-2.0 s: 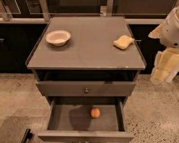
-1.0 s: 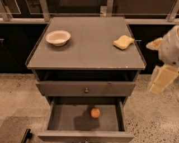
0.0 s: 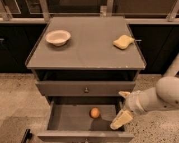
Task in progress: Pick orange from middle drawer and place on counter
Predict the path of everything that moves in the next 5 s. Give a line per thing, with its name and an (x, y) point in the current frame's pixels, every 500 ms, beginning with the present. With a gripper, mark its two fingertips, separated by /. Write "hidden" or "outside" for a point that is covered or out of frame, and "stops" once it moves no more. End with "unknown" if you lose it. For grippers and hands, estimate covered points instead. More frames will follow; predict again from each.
robot gripper: (119, 93)/(112, 128) (120, 92)/(111, 125) (122, 95)/(109, 122) (121, 97)/(106, 119) (119, 101)/(104, 118) (117, 102)/(103, 119) (109, 102)/(96, 121) (101, 102)/(89, 122) (98, 101)/(86, 122) (99, 101)/(87, 121) (100, 101)/(88, 120)

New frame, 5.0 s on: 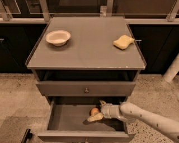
orange: (95, 113) (95, 113) (95, 113) (95, 113) (94, 113) (94, 113) (94, 113) (97, 111) (101, 109) (105, 106) (109, 103)
robot gripper: (100, 101)/(88, 120) (99, 101)/(88, 121) (99, 101)/(88, 123) (96, 103)/(88, 121) (94, 106)/(87, 119) (92, 107)/(87, 117) (91, 108)/(88, 116) (94, 105)/(90, 114) (98, 102)/(94, 111) (102, 99)/(97, 109) (106, 96)/(101, 106)

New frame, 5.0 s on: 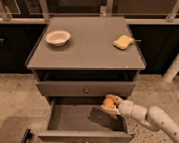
orange: (109, 103) (113, 92) (118, 80) (117, 70) (117, 61) (111, 53) (96, 46) (91, 44) (90, 44) (89, 45) (90, 46)
robot gripper: (106, 96)/(101, 106) (110, 84)/(105, 95) (115, 71)/(109, 83) (114, 62)/(108, 74) (112, 53)/(107, 66) (107, 45)/(102, 57) (92, 39)/(88, 50) (88, 38)/(83, 48) (86, 37)/(82, 48) (88, 35)/(82, 50) (94, 29)/(82, 58)

